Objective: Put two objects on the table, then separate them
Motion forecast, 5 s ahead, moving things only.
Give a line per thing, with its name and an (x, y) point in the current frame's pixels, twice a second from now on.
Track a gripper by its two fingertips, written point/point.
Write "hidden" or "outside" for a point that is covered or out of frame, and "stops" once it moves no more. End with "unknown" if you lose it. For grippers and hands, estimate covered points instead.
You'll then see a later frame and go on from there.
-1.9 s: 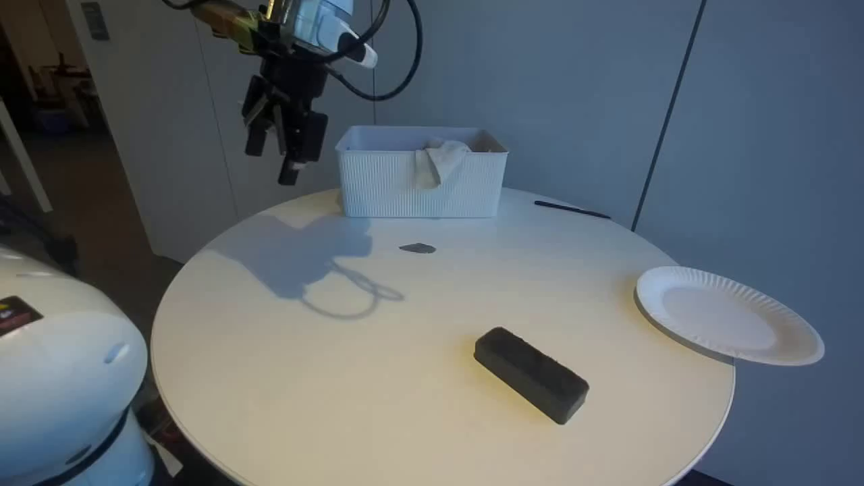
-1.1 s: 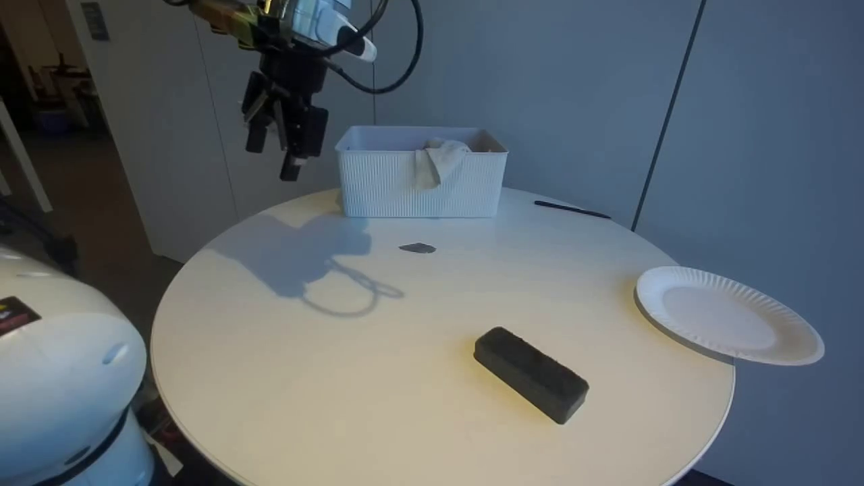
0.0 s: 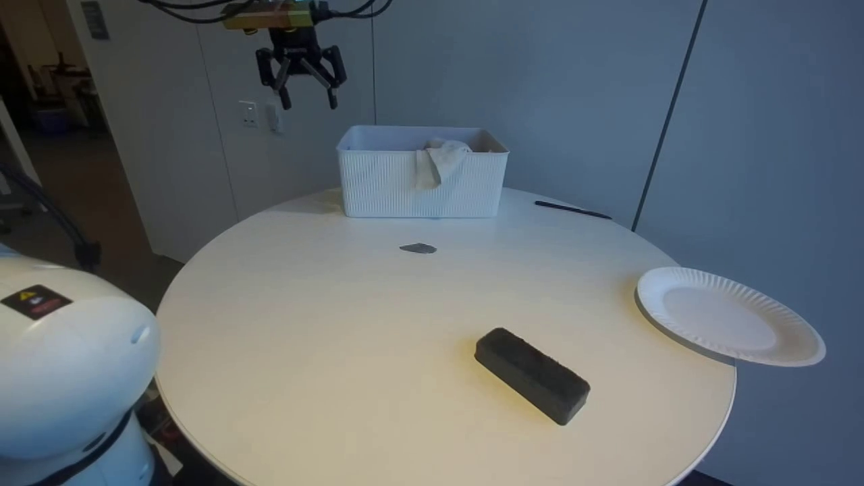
gripper: (332, 109)/(289, 110) (323, 100)/(278, 95) (369, 111)/(329, 112) (425, 117)/(392, 125) (454, 127)/(422, 134) (452, 152)/(419, 157) (441, 157)/(410, 160) (422, 152)/(399, 155) (443, 150)/(419, 161) (460, 155)/(438, 169) (463, 164)/(446, 174)

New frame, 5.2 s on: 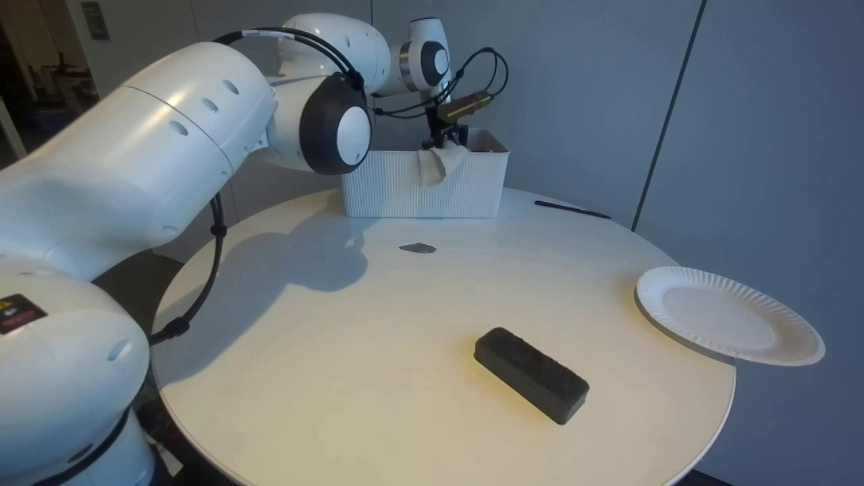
pink cloth: (435, 149) (440, 147) (434, 110) hidden hidden (486, 8) (484, 44) (481, 106) (478, 175) (475, 244) (475, 248)
brown plush toy: hidden hidden (404, 88) hidden hidden (440, 4) (452, 47) (447, 108) (427, 165) (408, 223) (406, 227)
gripper: (458, 166)/(446, 173) (454, 165)/(448, 168) (434, 108)/(428, 110) (414, 21)/(408, 24) outside outside (500, 22)/(490, 27) (496, 72)/(478, 82) (496, 69)/(477, 80) (522, 85)/(485, 102) (561, 157)/(516, 164)

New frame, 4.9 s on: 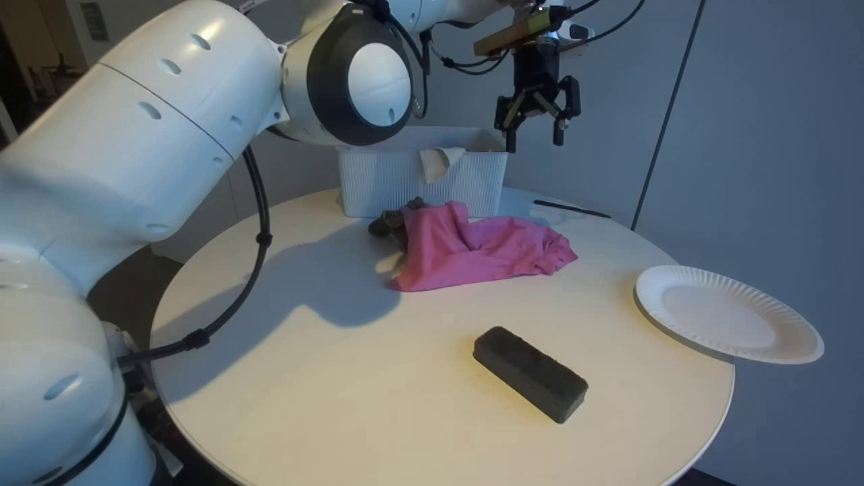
gripper: (558, 147)/(514, 155) (565, 197)/(516, 201) (565, 193)/(517, 197) (564, 195)/(515, 199) (556, 210)/(512, 212) (547, 228)/(510, 227) (547, 227)/(511, 226) (548, 225)/(512, 224) (560, 174)/(520, 177) (547, 156)/(496, 157) (542, 194)/(488, 188)

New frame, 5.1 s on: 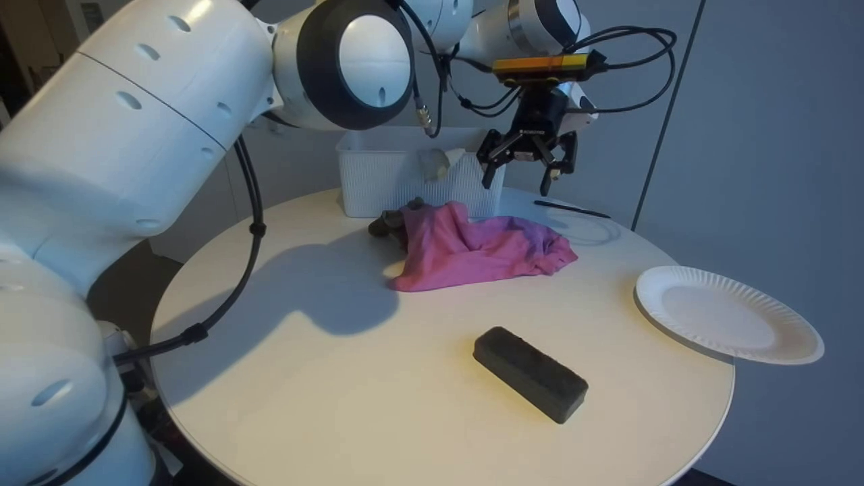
pink cloth: (475, 248) (475, 248) (467, 253) (448, 264) (434, 271) (432, 275) (441, 257) (457, 228) (468, 229) (473, 234) (471, 238)
brown plush toy: (406, 227) (406, 227) (400, 226) (386, 226) (374, 231) (370, 237) (381, 239) (402, 237) stops
gripper: (542, 193)/(488, 188) (538, 193)/(484, 187) (486, 244)/(442, 226) (440, 277)/(417, 265) (426, 282)/(420, 280) (425, 281)/(419, 280) (457, 244)/(451, 245) (465, 202)/(459, 203) (481, 198)/(476, 200) (490, 203)/(474, 206) (492, 189)/(464, 195)

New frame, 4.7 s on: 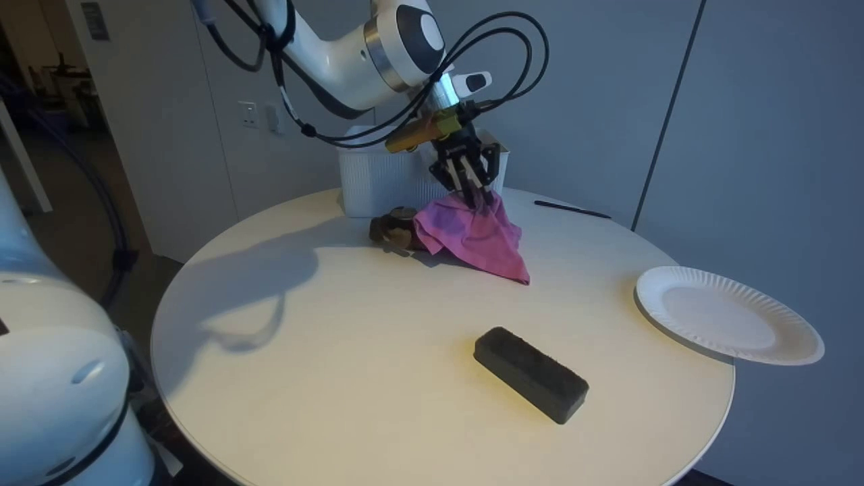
pink cloth: (474, 235) (470, 240) (466, 250) (466, 250) (465, 250) (462, 250) (460, 251) (455, 251) (449, 251) (443, 251) (417, 244)
brown plush toy: (406, 232) (405, 235) (405, 236) (405, 236) (405, 237) (404, 238) (404, 239) (400, 238) (394, 236) (388, 234) (355, 225)
gripper: (491, 202)/(474, 206) (482, 169)/(445, 177) (420, 201)/(372, 200) (387, 281)/(336, 285) (396, 249)/(353, 267) (416, 208)/(380, 236) (420, 240)/(384, 268) (417, 246)/(397, 264) (416, 247)/(410, 252) (403, 248)/(396, 253) (375, 220)/(358, 232)

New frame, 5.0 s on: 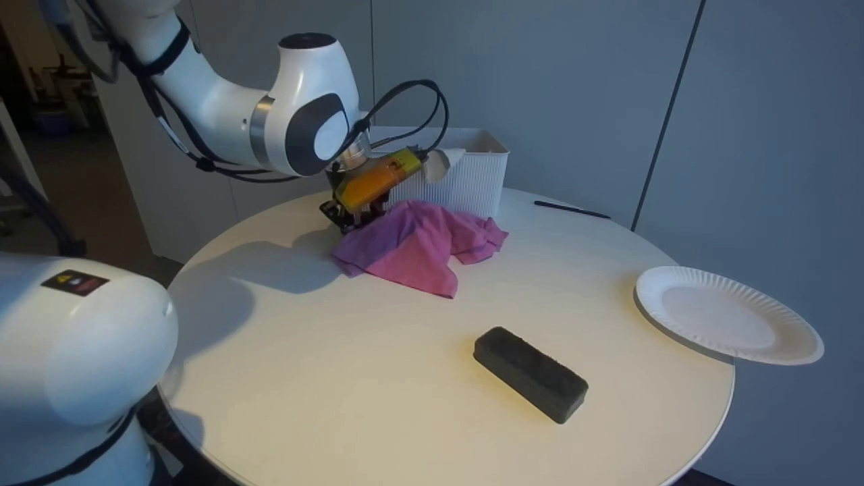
pink cloth: (417, 244) (418, 246) (419, 246) (418, 246) (416, 247) (409, 240) (405, 222) (394, 223) (385, 239) (369, 247) (363, 248)
brown plush toy: (355, 225) (356, 227) (356, 227) (356, 227) (354, 225) (335, 190) (355, 132) (353, 133) (336, 186) (317, 215) (312, 219)
gripper: (375, 220)/(358, 232) (389, 210)/(362, 231) (388, 213)/(354, 238) (383, 229)/(354, 252) (374, 233)/(362, 242) (356, 216)/(350, 217) (370, 162)/(364, 161) (372, 166)/(353, 162) (378, 173)/(351, 168) (386, 182)/(342, 171) (368, 244)/(326, 239)

